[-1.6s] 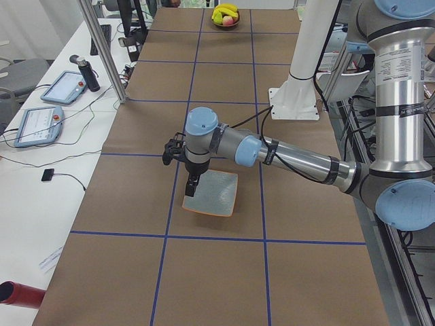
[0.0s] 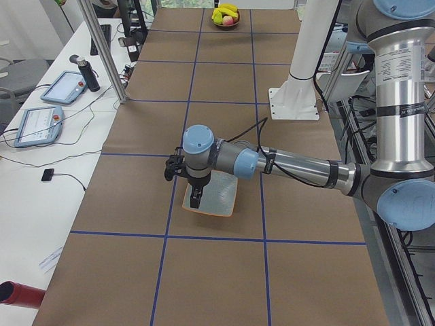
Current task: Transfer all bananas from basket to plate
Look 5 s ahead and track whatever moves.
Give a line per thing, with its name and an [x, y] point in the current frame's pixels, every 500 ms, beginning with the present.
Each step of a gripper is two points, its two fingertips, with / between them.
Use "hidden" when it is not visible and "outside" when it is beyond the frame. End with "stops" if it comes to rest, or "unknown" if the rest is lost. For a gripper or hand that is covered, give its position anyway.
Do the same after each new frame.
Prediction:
robot's right gripper: [217, 8]/[218, 4] [219, 8]/[220, 1] [223, 11]/[224, 3] [222, 14]/[225, 6] [224, 15]/[226, 8] stops

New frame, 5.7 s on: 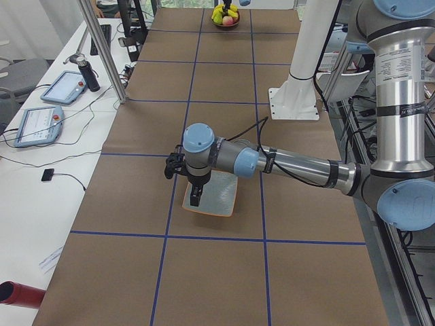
long yellow banana: [226, 11] [222, 10] [216, 10] [209, 10] [205, 26] [201, 45] [200, 59] [205, 65] stops
robot's left gripper: [196, 203]/[202, 182] [197, 201]/[202, 180] [195, 198]/[201, 177] [180, 177]/[185, 156] [170, 130]/[173, 112] [174, 107]/[176, 90] [176, 94]/[178, 77] [177, 85]/[180, 68] [181, 79]/[183, 61] [187, 76]/[188, 58] [194, 75]/[194, 58]
robot's right gripper: [227, 15]/[229, 11] [226, 13]/[227, 10] [224, 8]/[225, 5] [214, 11]/[215, 8] [201, 31]/[202, 28] [200, 52]/[201, 51] [204, 61]/[206, 60] [210, 67]/[211, 67] stops

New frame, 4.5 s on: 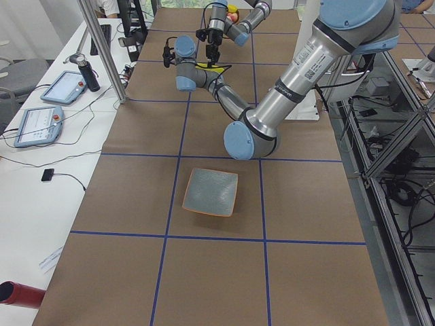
long yellow banana: [208, 67] [208, 66] [208, 65] [209, 65] [210, 65] [210, 66] [209, 74] [199, 111] [194, 151] [197, 177] [201, 187]
robot's left gripper: [188, 76]/[188, 58] [194, 75]/[194, 58] [198, 74]/[198, 57] [200, 72]/[200, 58] [201, 70]/[201, 63] [201, 70]/[200, 63] [201, 80]/[201, 73] [194, 109]/[194, 102] [189, 155]/[190, 148] [192, 192]/[194, 184] [195, 199]/[196, 192]
robot's right gripper: [210, 67]/[212, 69] [210, 66]/[212, 68] [210, 65]/[213, 68] [211, 65]/[213, 67] [211, 65]/[214, 67] [209, 60]/[215, 67] [210, 55]/[217, 63] [207, 54]/[213, 60] [204, 57]/[210, 63] [203, 60]/[209, 65] [203, 60]/[209, 65]

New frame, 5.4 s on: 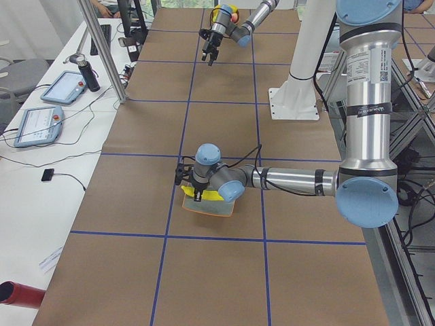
robot's left gripper: [196, 199]/[197, 192] [199, 198]/[200, 191] [199, 201]/[202, 188] [200, 195]/[203, 179] [198, 182]/[202, 165] [198, 173]/[203, 154] [195, 169]/[199, 149] stops
robot's right gripper: [204, 61]/[210, 66] [204, 62]/[210, 66] [204, 62]/[210, 66] [204, 61]/[210, 66] [206, 58]/[212, 62] [206, 46]/[211, 48] [207, 26]/[210, 25] [213, 12]/[216, 9] [225, 7]/[227, 2] [231, 9]/[233, 5] [230, 10]/[232, 6]

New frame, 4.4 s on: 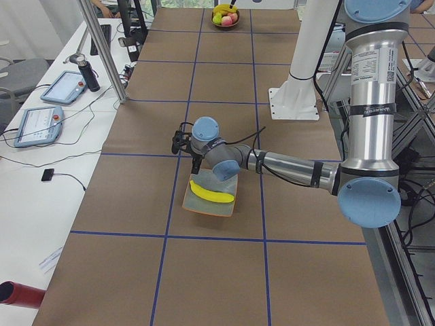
curved yellow banana: [224, 8] [224, 8] [224, 8] [224, 8] [224, 8] [222, 6] [218, 3] [212, 2] [196, 7] [180, 11] [178, 26]
robot's left gripper: [194, 169]/[198, 150] [195, 169]/[199, 150] [195, 169]/[199, 150] [195, 169]/[200, 150] [195, 169]/[200, 150] [196, 168]/[200, 149] [196, 168]/[200, 149] [195, 168]/[199, 149] [182, 152]/[184, 133] [176, 123]/[176, 105] [175, 111]/[175, 94]
robot's right gripper: [231, 9]/[232, 4] [231, 10]/[232, 6] [230, 10]/[232, 6] [230, 10]/[232, 6] [230, 10]/[232, 7] [230, 10]/[231, 9] [228, 8]/[229, 6] [222, 2]/[222, 1] [206, 3]/[206, 2] [189, 13]/[190, 13] [185, 27]/[187, 28]

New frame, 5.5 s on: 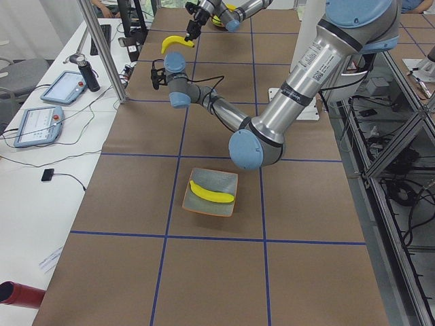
curved yellow banana: [176, 41] [184, 47] [191, 50] [193, 48] [195, 47] [197, 46] [198, 46] [199, 46] [200, 46] [201, 46] [201, 55]
robot's left gripper: [177, 96]/[174, 79] [177, 84]/[173, 67] [181, 74]/[175, 57] [188, 65]/[179, 49] [192, 58]/[182, 42] [194, 57]/[185, 41] [194, 56]/[185, 40] [195, 56]/[187, 41] [197, 55]/[189, 41] [196, 53]/[192, 46] [197, 58]/[193, 50]
robot's right gripper: [186, 42]/[189, 45] [196, 47]/[198, 52] [201, 48]/[204, 54] [204, 46]/[206, 53] [206, 44]/[208, 51] [206, 41]/[208, 49] [207, 42]/[209, 49] [208, 42]/[210, 49] [209, 42]/[211, 49] [210, 38]/[214, 52] [212, 34]/[216, 52]

